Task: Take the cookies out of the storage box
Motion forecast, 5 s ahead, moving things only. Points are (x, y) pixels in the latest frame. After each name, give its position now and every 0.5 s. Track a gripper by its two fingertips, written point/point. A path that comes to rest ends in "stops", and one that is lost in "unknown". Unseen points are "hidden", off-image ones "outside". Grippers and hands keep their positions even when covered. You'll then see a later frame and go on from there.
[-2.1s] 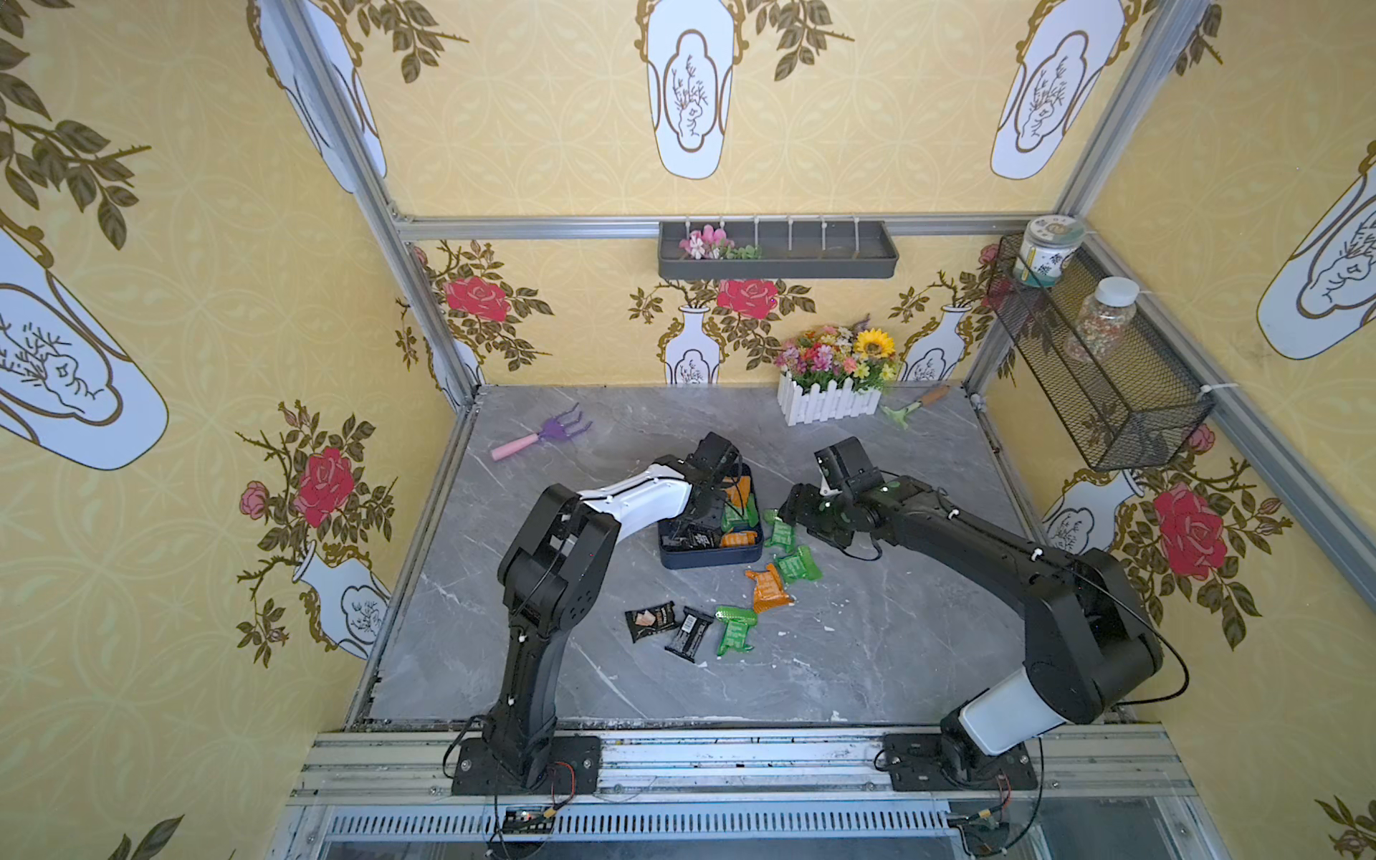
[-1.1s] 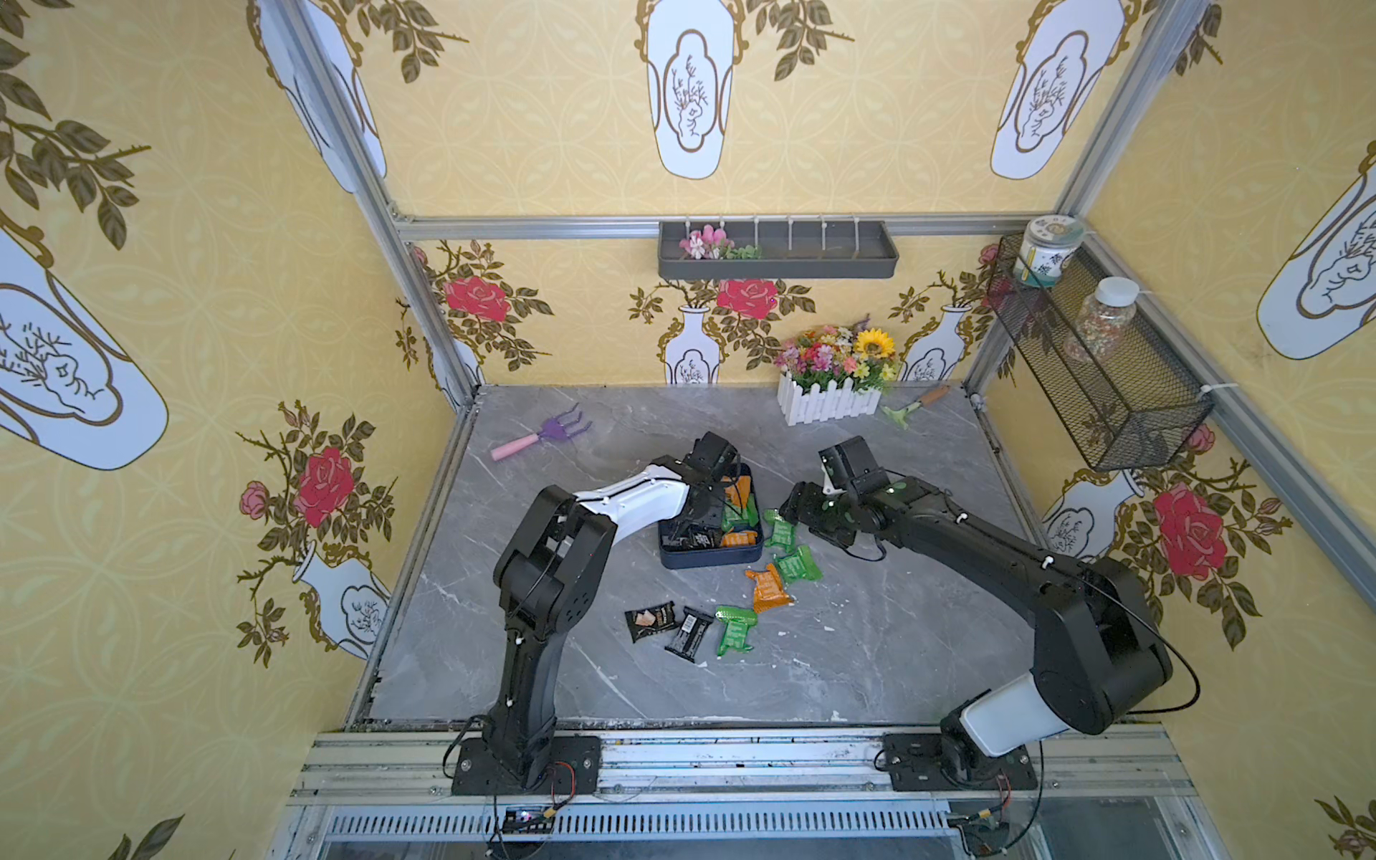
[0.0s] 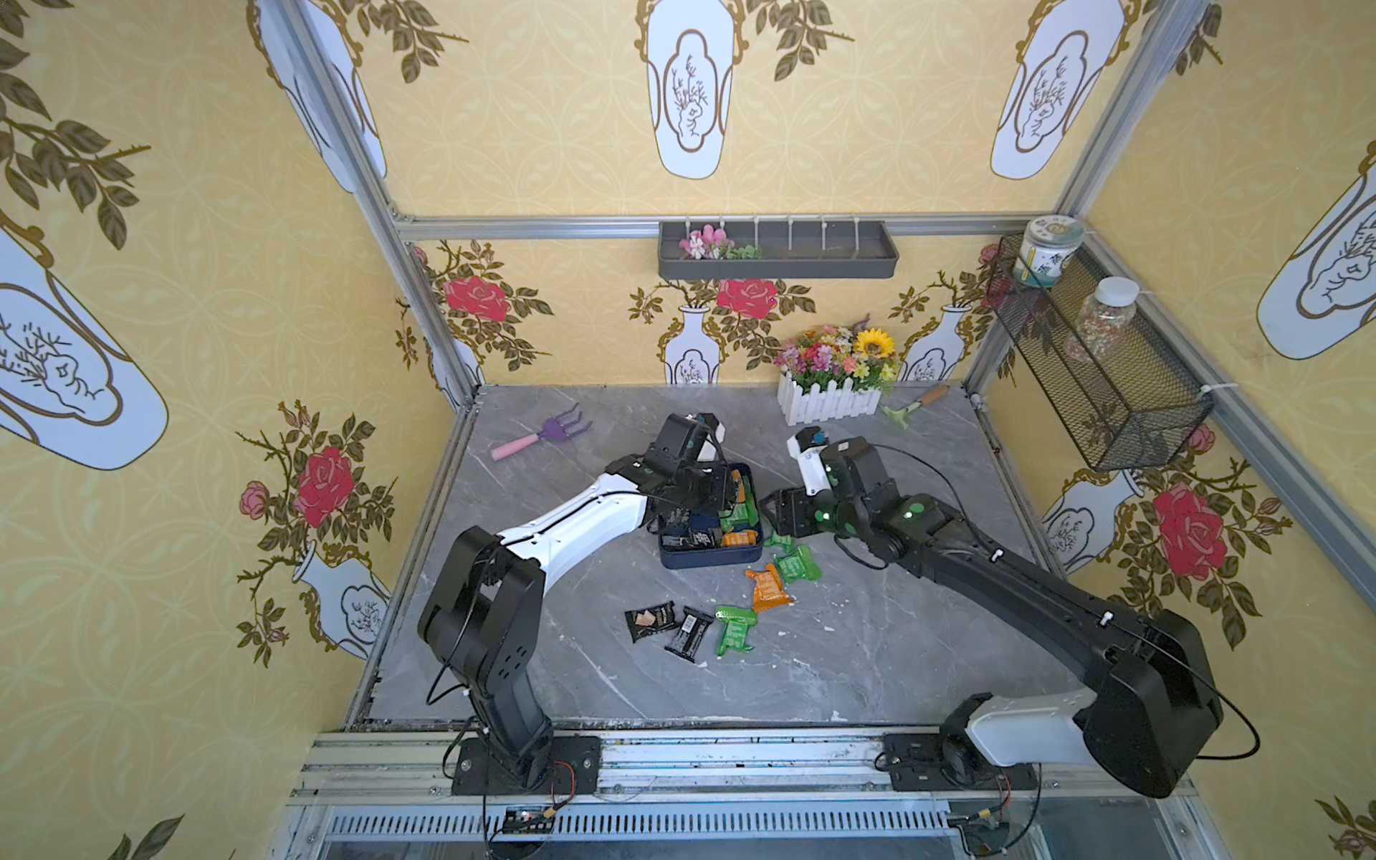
black cookie packet: (718, 499) (735, 505) (742, 512) (744, 514) (767, 527) (819, 517) stops
robot's left gripper: (724, 489)/(733, 490) (743, 507)/(749, 508) (749, 516)/(755, 517) (746, 516)/(753, 517) (669, 468)/(692, 454) (648, 500)/(670, 481) (649, 518)/(670, 499) (643, 519)/(659, 502) (643, 526)/(656, 510) (653, 531)/(660, 522) (661, 528)/(664, 524)
robot's right gripper: (760, 506)/(793, 500) (756, 533)/(778, 497) (750, 537)/(765, 504) (750, 532)/(759, 513) (757, 537)/(772, 527) (817, 523)/(834, 526) (809, 519)/(843, 526) (718, 503)/(749, 505) (681, 513)/(704, 520) (673, 509)/(689, 515) (676, 512)/(684, 515)

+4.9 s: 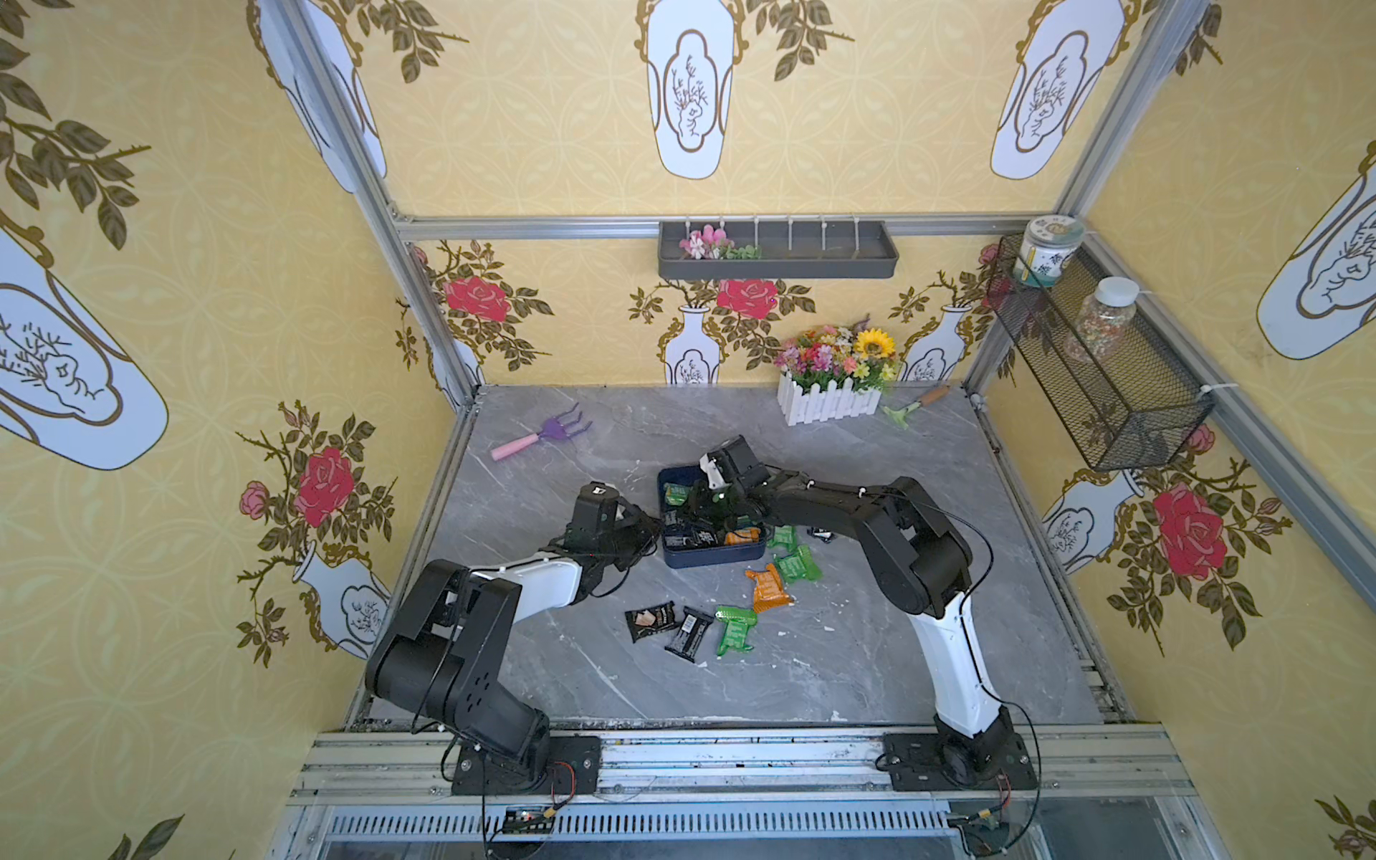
black cookie packet: (677, 518) (675, 518) (675, 518) (682, 510) (755, 500) (808, 526) (840, 566) stops
robot's right gripper: (676, 513)/(684, 516) (670, 511)/(682, 516) (679, 511)/(680, 511) (696, 497)/(697, 497) (742, 481)/(743, 482) (859, 536)/(860, 537) (851, 550)/(865, 564) (769, 520)/(792, 525) (687, 517)/(711, 513) (687, 533)/(713, 524) (687, 529)/(704, 523)

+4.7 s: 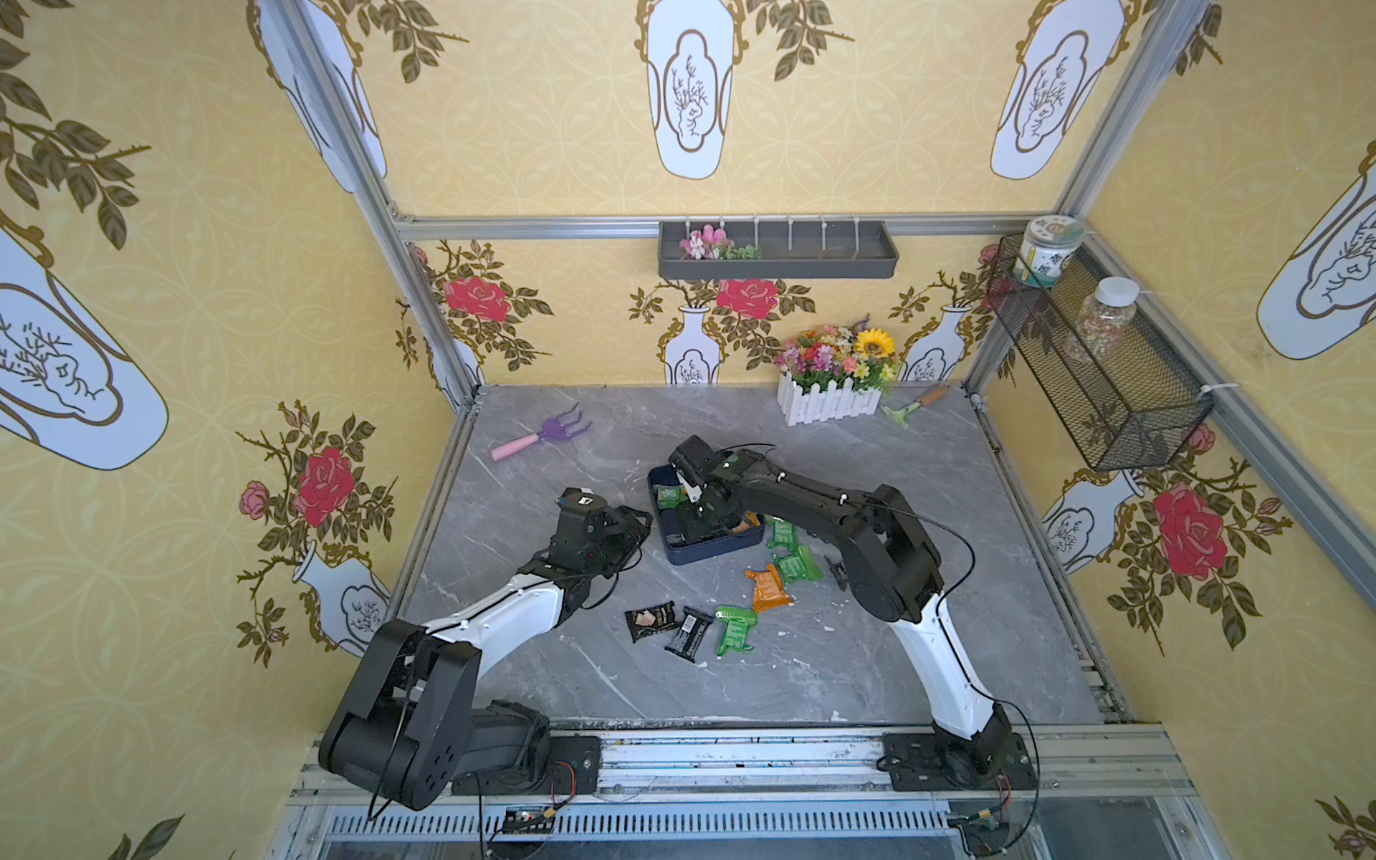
black cookie packet: (707, 531) (706, 524) (711, 533) (727, 564) (725, 577) (713, 580) stops
green cookie packet: (675, 497) (675, 497) (675, 497) (675, 497) (675, 497) (675, 497) (675, 497) (675, 497) (673, 496) (674, 492) (703, 491)
robot's right gripper: (685, 535)/(711, 525) (691, 522)/(704, 518) (698, 495)/(706, 493) (736, 547)/(744, 547) (730, 573)/(738, 574) (747, 558)/(770, 558) (698, 509)/(723, 509) (676, 505)/(702, 514) (673, 496)/(685, 503) (677, 494)/(678, 495) (694, 497)/(695, 498)

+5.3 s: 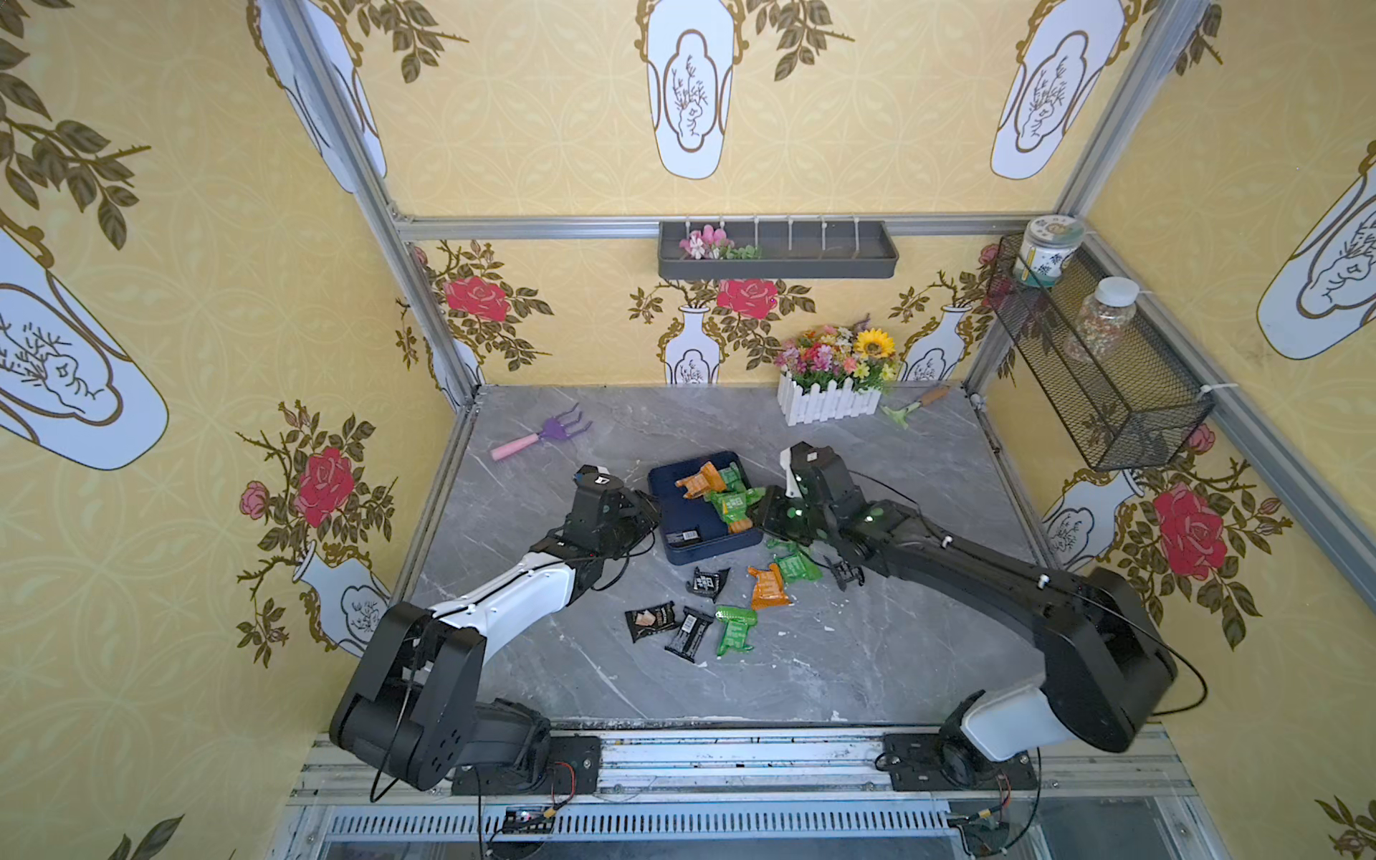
green cookie packet: (746, 499) (800, 613) (787, 629) stops
robot's left gripper: (645, 518)/(661, 503) (651, 519)/(670, 504) (648, 525)/(667, 509) (657, 517)/(674, 504) (650, 524)/(663, 516) (636, 514)/(659, 503) (664, 475)/(692, 487) (673, 453)/(693, 479) (679, 464)/(694, 489) stops
robot's right gripper: (747, 513)/(748, 513) (810, 614)/(811, 614) (789, 625)/(816, 632) (772, 568)/(802, 571) (775, 569)/(805, 572) (776, 570)/(806, 574) (781, 569)/(810, 573) (788, 565)/(816, 569) stops

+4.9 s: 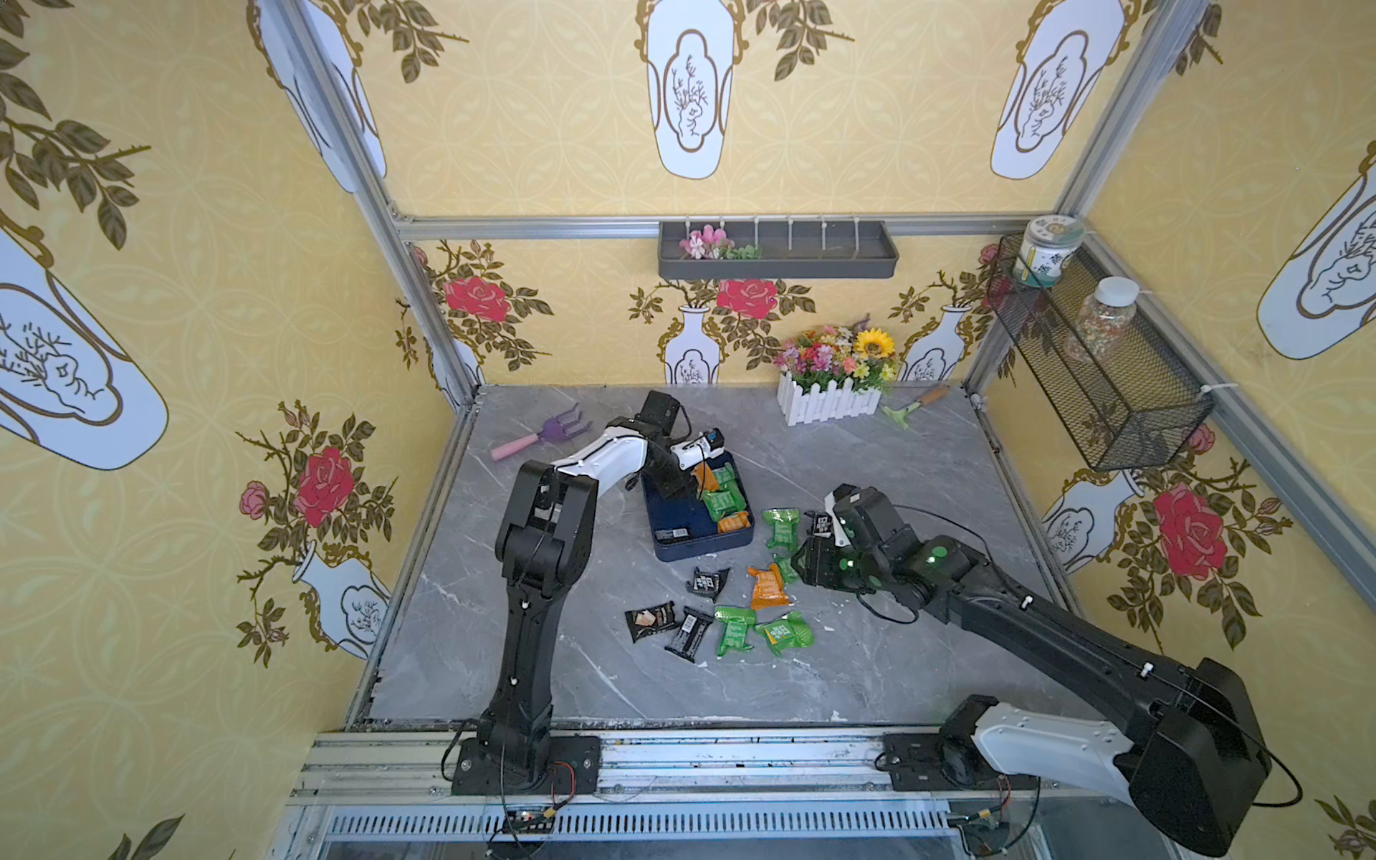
orange cookie packet: (697, 477) (699, 473) (701, 468) (709, 482) (654, 537) hidden hidden (647, 580) stops
robot's left gripper: (682, 471)/(694, 492) (686, 476)/(693, 489) (684, 459)/(693, 472) (694, 490)/(708, 499) (646, 566)/(662, 558) (642, 586)/(658, 580) (633, 569)/(671, 556) (634, 532)/(659, 507) (637, 533)/(654, 511) stops
robot's right gripper: (793, 562)/(821, 567) (794, 561)/(821, 566) (796, 559)/(823, 564) (797, 559)/(824, 565) (801, 555)/(829, 562) (800, 553)/(828, 560) (795, 540)/(824, 545) (723, 502)/(750, 502) (698, 505)/(729, 507) (711, 515)/(728, 516) (713, 506)/(714, 506)

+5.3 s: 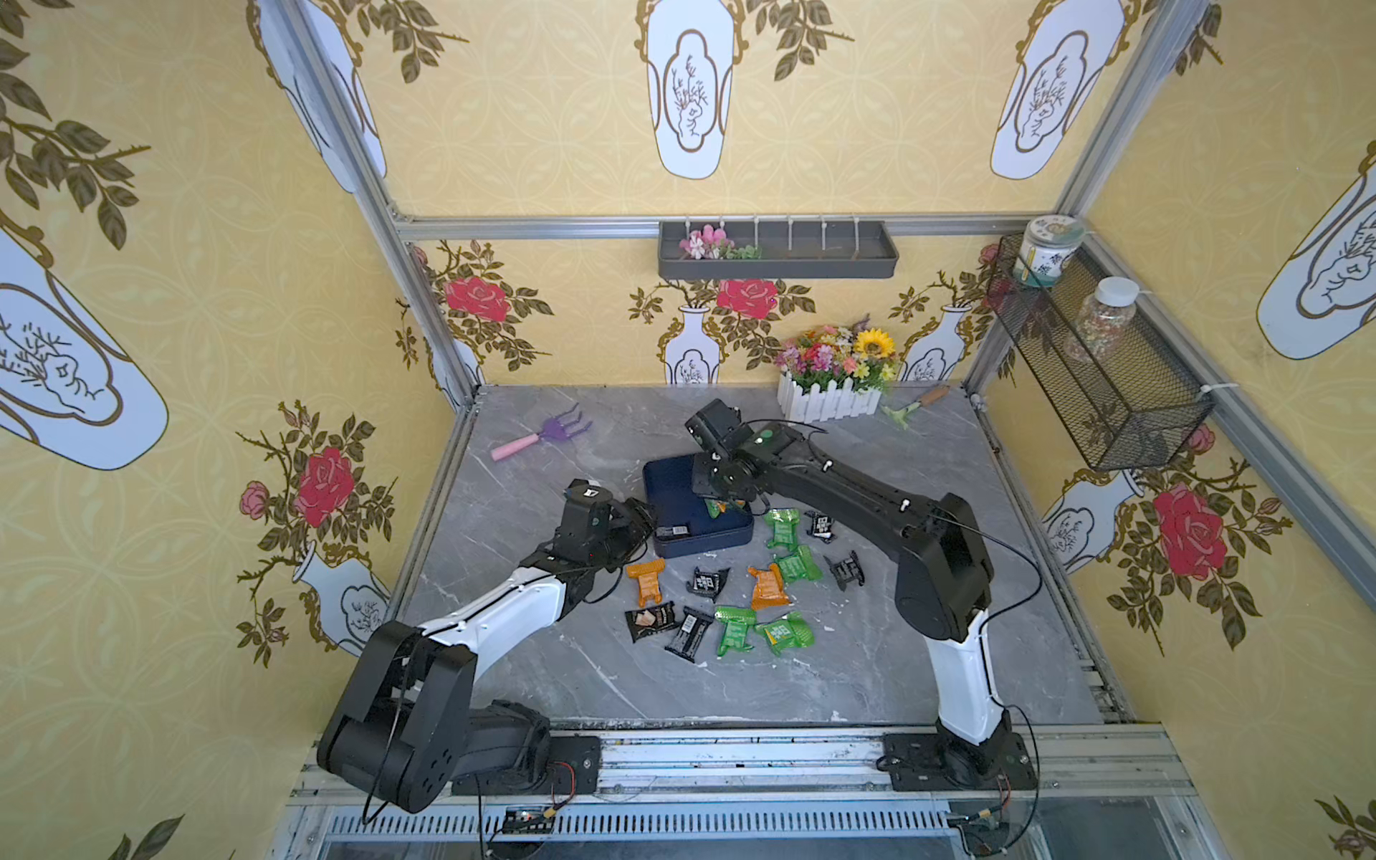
orange cookie packet: (725, 505) hidden (823, 615) stops
green cookie packet: hidden (722, 497) (722, 497) (722, 497) (722, 498) (722, 500) (722, 502) (719, 504) (714, 503) (737, 502) (765, 503)
robot's right gripper: (710, 486)/(712, 486) (777, 544)/(778, 544) (807, 599)/(809, 599) (772, 561)/(799, 566) (697, 493)/(727, 493) (695, 484)/(724, 491) (705, 494)/(735, 493) (695, 505)/(722, 501) (692, 511)/(712, 507) (692, 495)/(713, 492) (785, 513)/(808, 515)

